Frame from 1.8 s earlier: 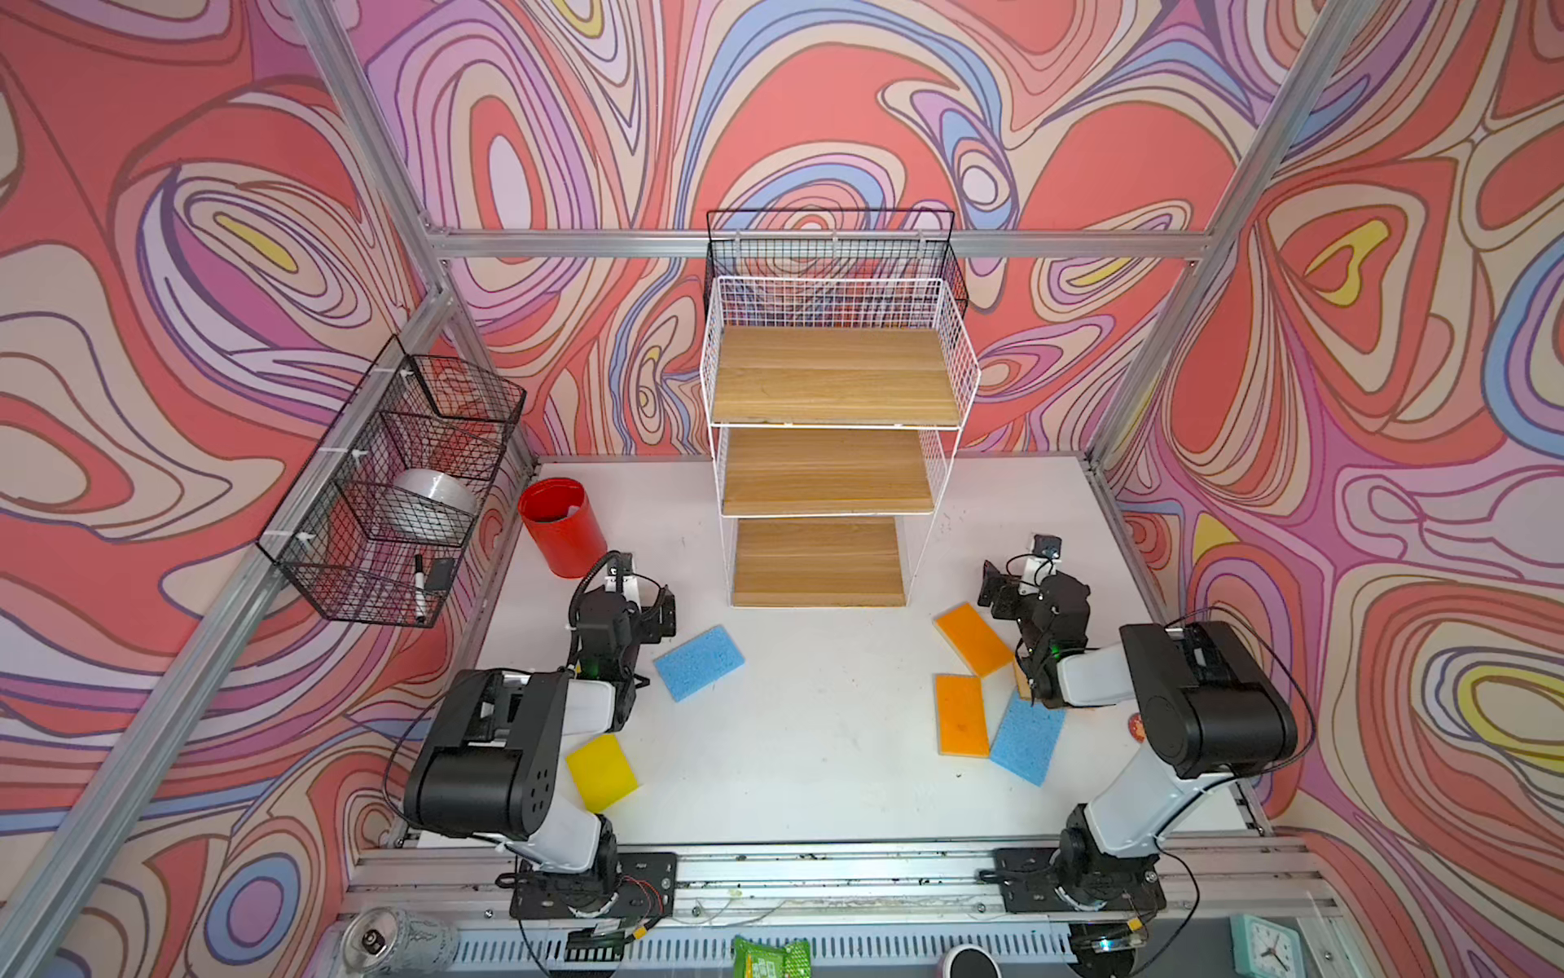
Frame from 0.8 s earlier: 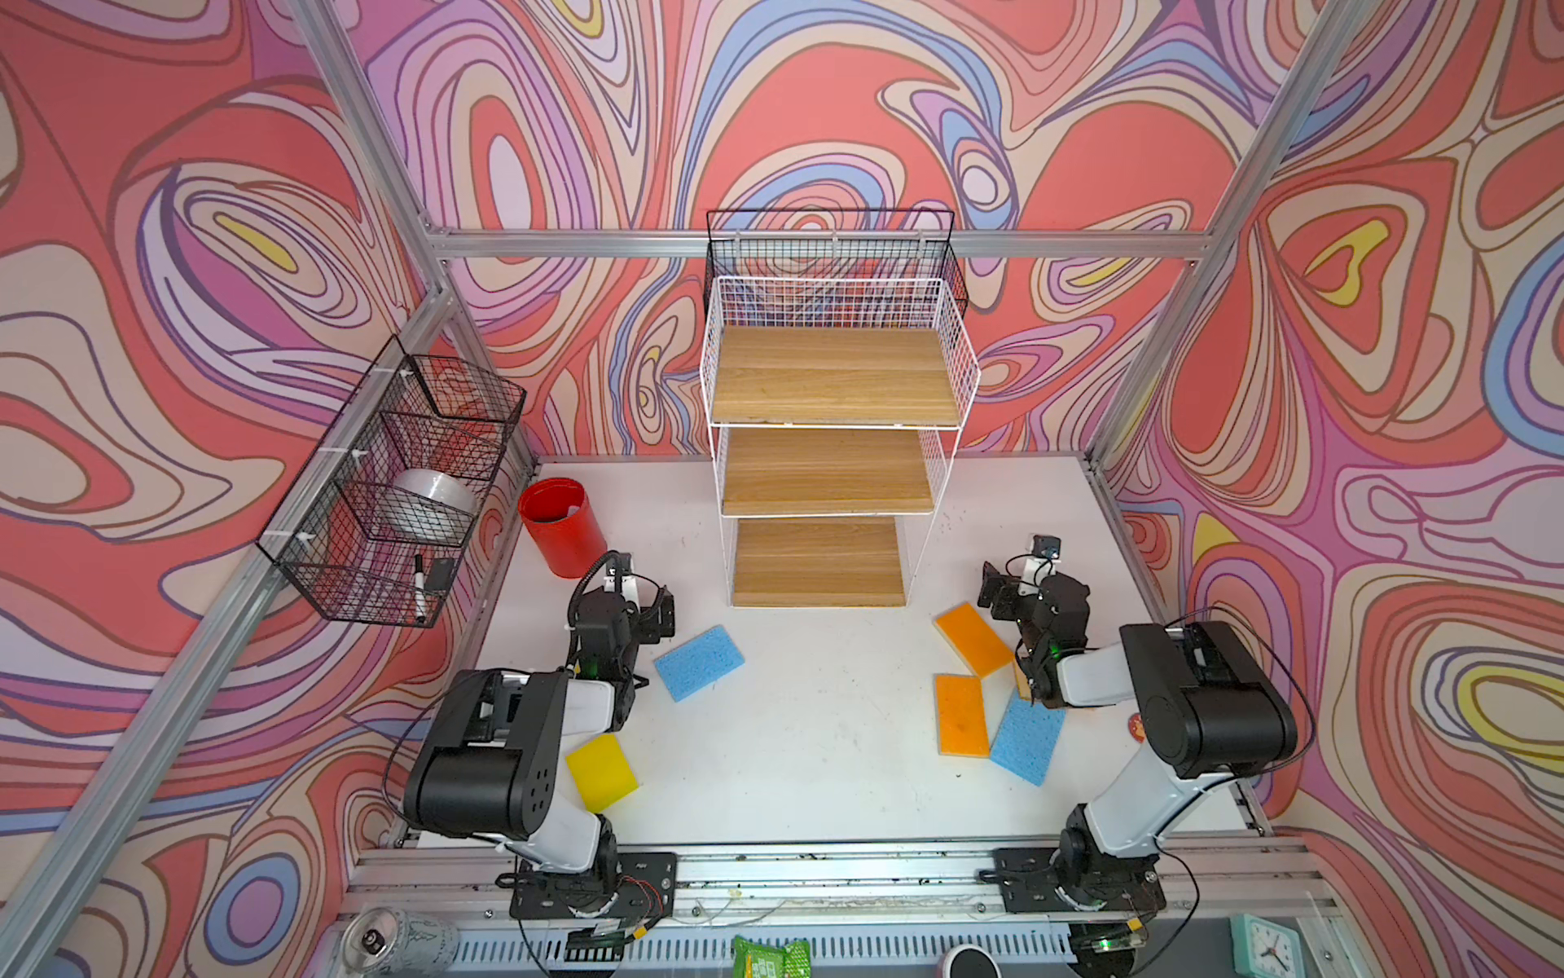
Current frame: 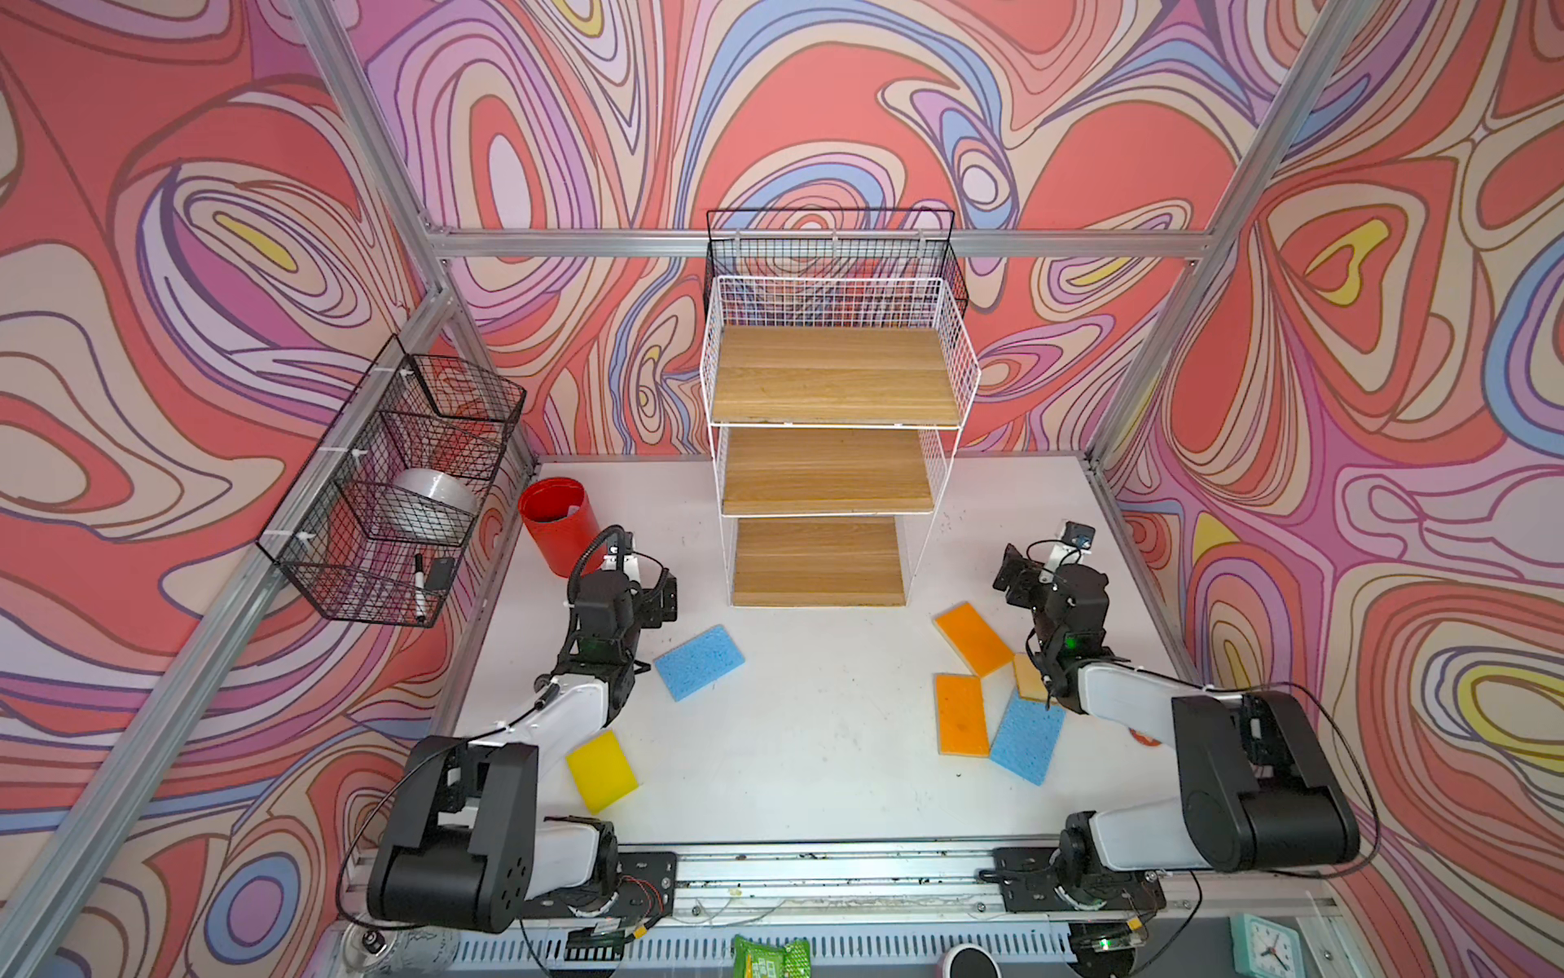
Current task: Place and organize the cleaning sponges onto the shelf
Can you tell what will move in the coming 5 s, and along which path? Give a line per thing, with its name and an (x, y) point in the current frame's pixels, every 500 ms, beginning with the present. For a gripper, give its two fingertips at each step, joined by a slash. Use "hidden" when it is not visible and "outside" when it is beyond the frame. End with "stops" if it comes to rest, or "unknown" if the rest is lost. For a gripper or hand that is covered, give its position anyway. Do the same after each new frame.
blue sponge: (699, 660) (699, 660) (700, 660) (704, 658) (706, 656) (732, 655) (773, 683) (797, 686) (815, 682) (828, 672) (829, 666)
robot's left gripper: (606, 571)/(667, 572) (599, 576)/(666, 567) (645, 656)/(686, 640) (664, 684)/(691, 670) (680, 669)/(682, 668) (701, 659)/(702, 658) (754, 680)/(755, 680) (769, 681)/(770, 681) (787, 676)/(788, 676) (797, 664)/(798, 664) (799, 655)/(800, 655)
robot's right gripper: (1008, 548)/(1064, 562) (1030, 541)/(1079, 565) (1006, 574)/(1046, 594) (983, 595)/(1020, 612) (978, 598)/(1014, 614) (954, 618)/(978, 625) (883, 655)/(895, 657) (883, 656)/(895, 658) (872, 643)/(887, 648) (858, 639)/(868, 642) (863, 652)/(864, 652)

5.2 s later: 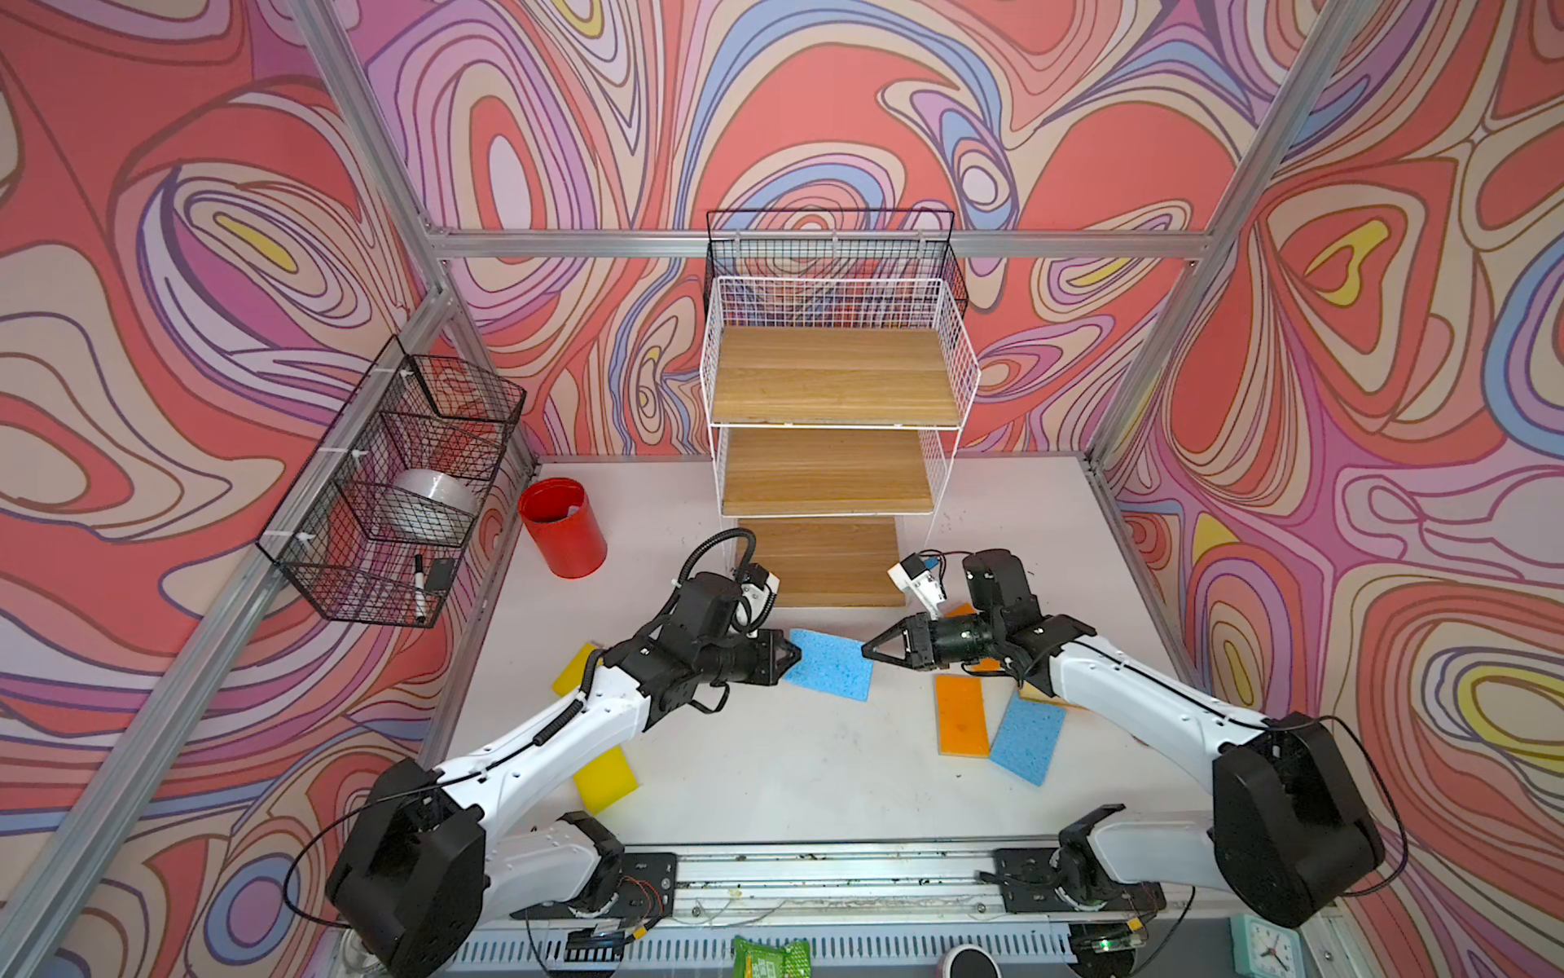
blue sponge: (828, 665) (847, 630) (862, 573) (834, 530) (798, 485) (778, 467) (761, 470) (752, 472) stops
robot's left gripper: (796, 654)/(801, 655) (723, 637)/(779, 639) (701, 653)/(760, 652) (689, 659)/(748, 659) stops
robot's right gripper: (863, 652)/(863, 652) (886, 628)/(886, 628) (909, 580)/(909, 580) (869, 551)/(869, 551) (822, 504)/(822, 504) (798, 479)/(798, 479) (778, 486)/(778, 486) (761, 489)/(766, 493) (748, 483)/(767, 497) (744, 483)/(771, 501) (744, 495)/(774, 511)

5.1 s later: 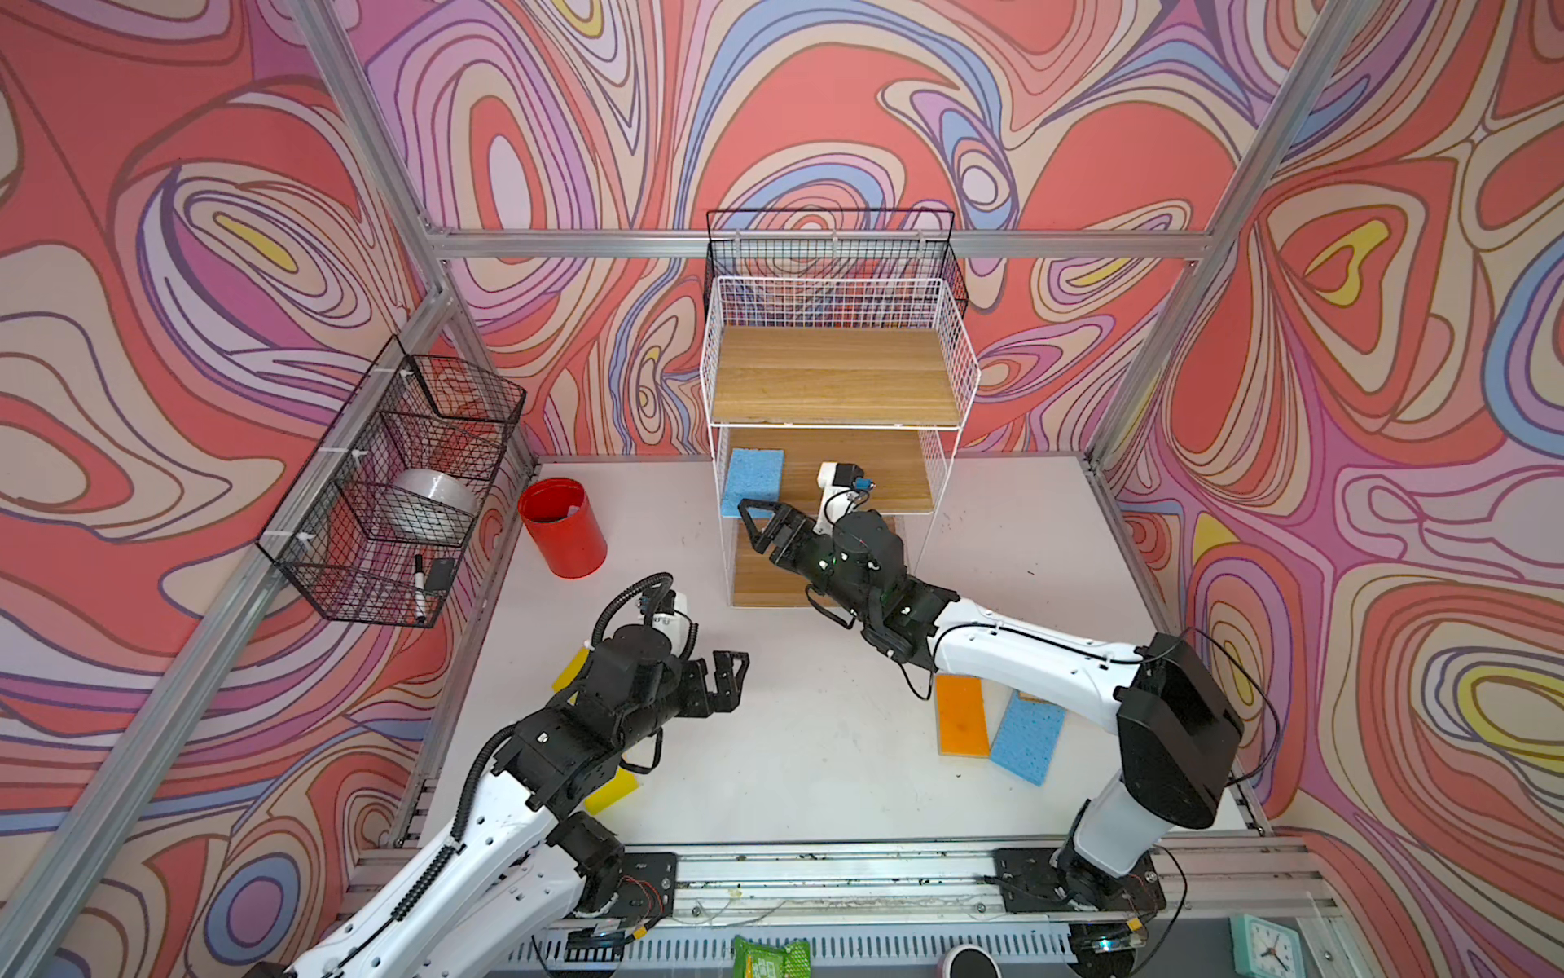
robot's right gripper: (741, 503)/(772, 519) (756, 519)/(791, 529) (759, 511)/(793, 504) (757, 515)/(787, 505) (762, 517)/(780, 521) (778, 495)/(791, 506) (766, 474)/(783, 486) (763, 465)/(777, 484) (769, 454)/(783, 480) (776, 435)/(789, 465) (771, 423)/(784, 453)

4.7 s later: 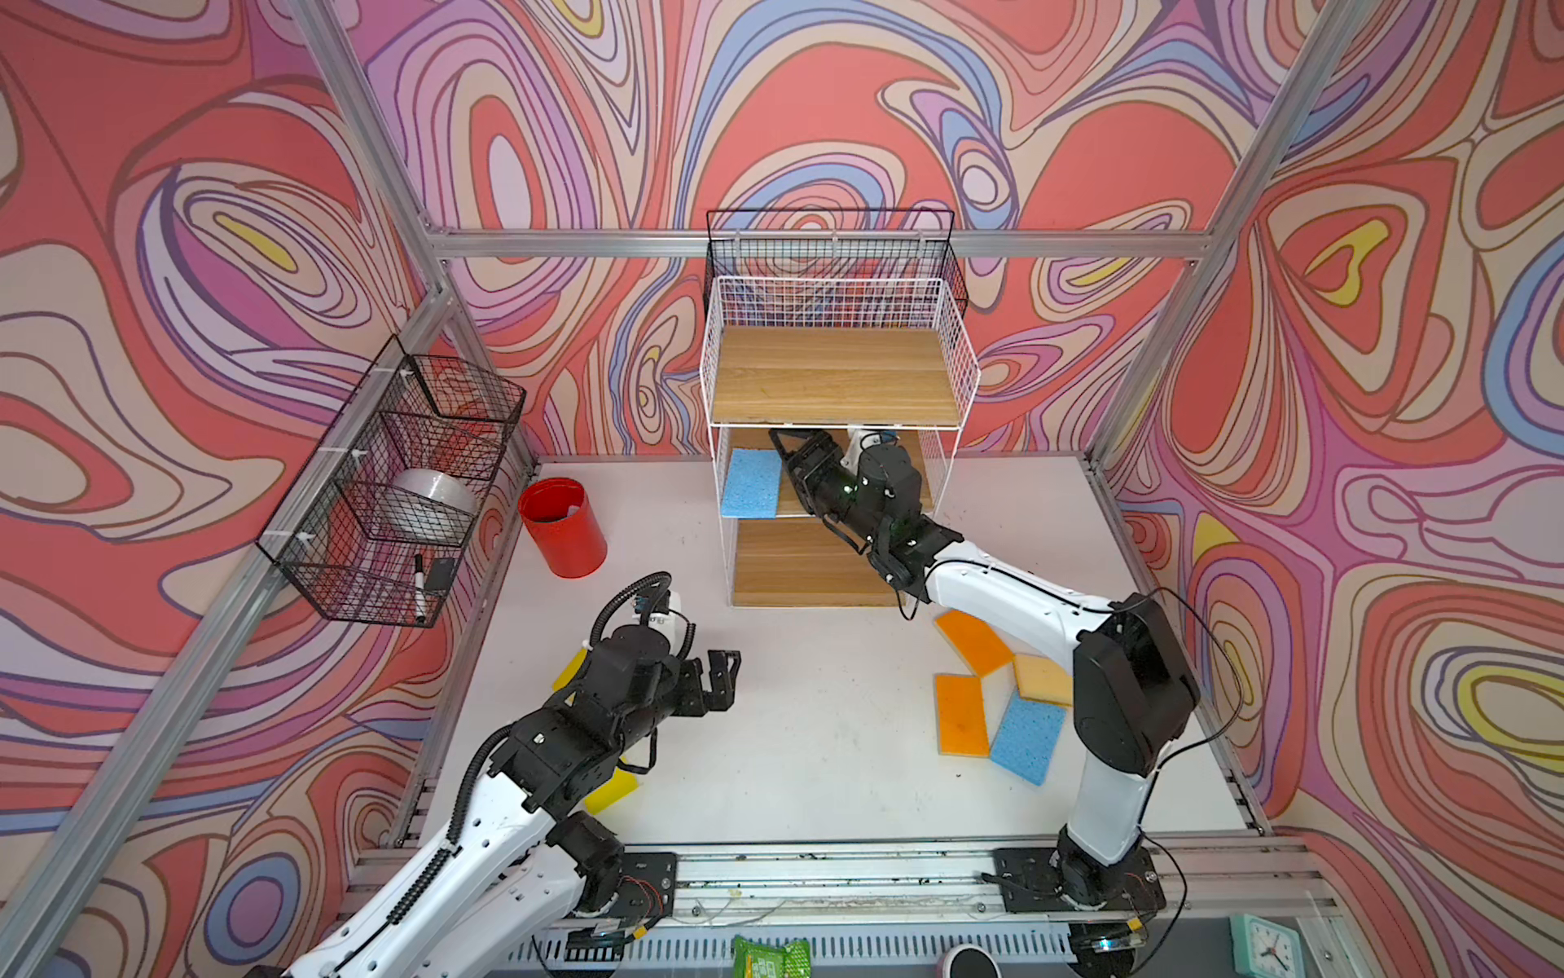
robot's left gripper: (677, 657)/(739, 657) (677, 657)/(739, 657) (677, 658)/(739, 657) (677, 659)/(739, 657) (678, 659)/(739, 657) (674, 660)/(736, 657) (666, 656)/(731, 652) (656, 670)/(714, 665) (627, 722)/(678, 709) (601, 749)/(640, 733) (612, 753)/(643, 740)
robot's right gripper: (773, 429)/(786, 459) (772, 424)/(785, 453) (774, 422)/(789, 457) (761, 418)/(775, 458) (771, 421)/(787, 460) (786, 438)/(803, 477) (806, 464)/(823, 501) (841, 526)/(860, 550) (852, 636)/(877, 650) (834, 660)/(860, 672) (839, 654)/(863, 668)

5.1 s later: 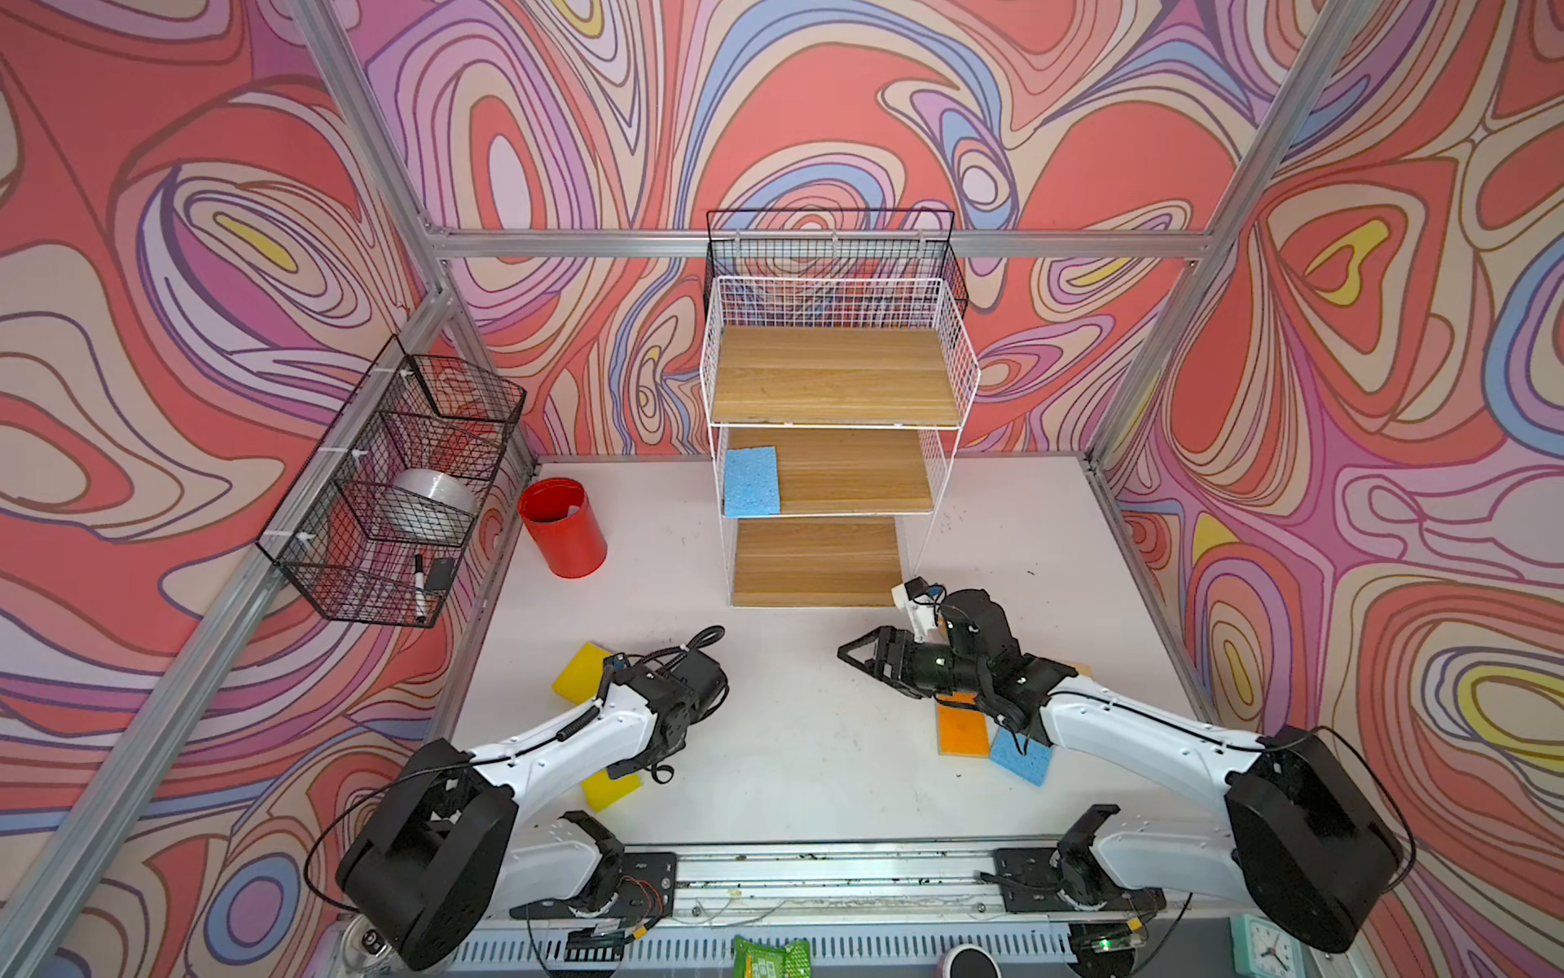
yellow sponge: (604, 770) (627, 753) (706, 692) (782, 697) (785, 694) (785, 694) (785, 694) (789, 659) (787, 626) (776, 601) (765, 583)
robot's left gripper: (615, 753)/(641, 741) (644, 741)/(645, 740) (718, 673)/(720, 672) (786, 681)/(811, 679) (753, 678)/(806, 672) (686, 718)/(741, 705) (674, 731)/(728, 716) (675, 731)/(729, 715) (676, 723)/(730, 709) (675, 717)/(728, 703) (670, 713)/(723, 699)
robot's right gripper: (839, 652)/(863, 666) (841, 648)/(864, 664) (850, 649)/(873, 666) (872, 655)/(896, 669) (859, 696)/(883, 704) (813, 711)/(835, 716) (793, 705)/(808, 709) (792, 688)/(796, 690) (796, 636)/(800, 638) (785, 613)/(787, 615) (774, 590)/(777, 592)

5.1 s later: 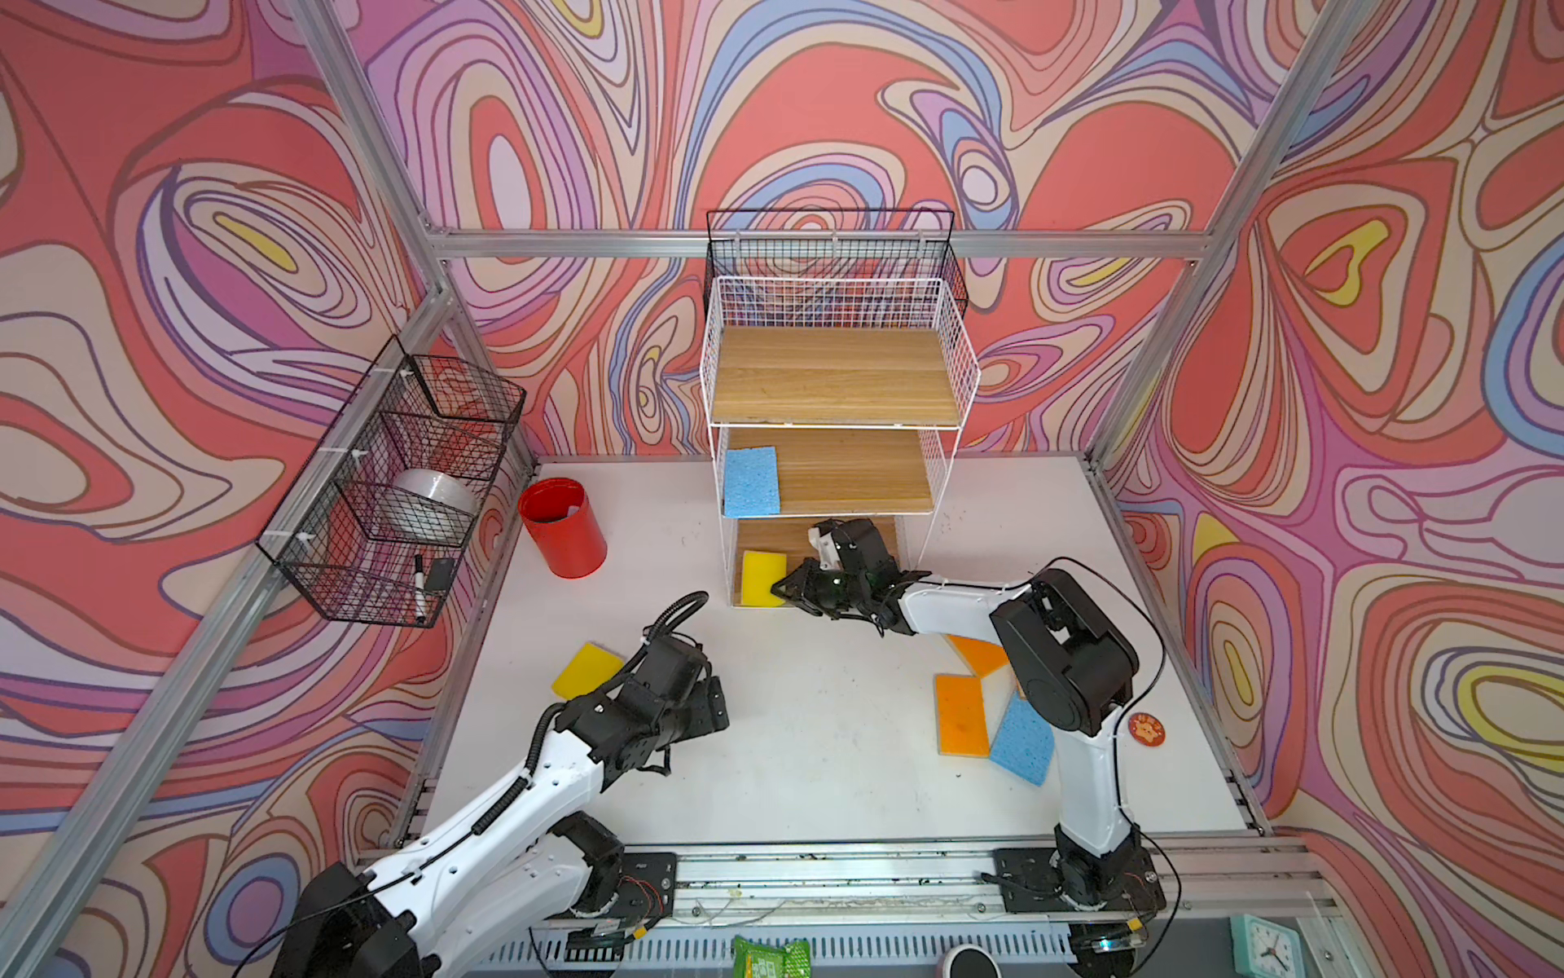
robot's left gripper: (669, 713)/(722, 699) (665, 713)/(718, 698) (664, 714)/(717, 699) (664, 710)/(717, 695) (664, 710)/(717, 696) (662, 711)/(716, 697) (655, 708)/(713, 691) (638, 698)/(686, 682) (610, 653)/(661, 641) (601, 658)/(646, 654) (604, 669)/(628, 667)
robot's right gripper: (773, 589)/(776, 591) (770, 585)/(774, 589) (767, 583)/(771, 587) (763, 581)/(768, 585) (765, 584)/(769, 587) (756, 580)/(771, 590) (762, 584)/(780, 595) (789, 618)/(804, 626) (814, 663)/(828, 667) stops

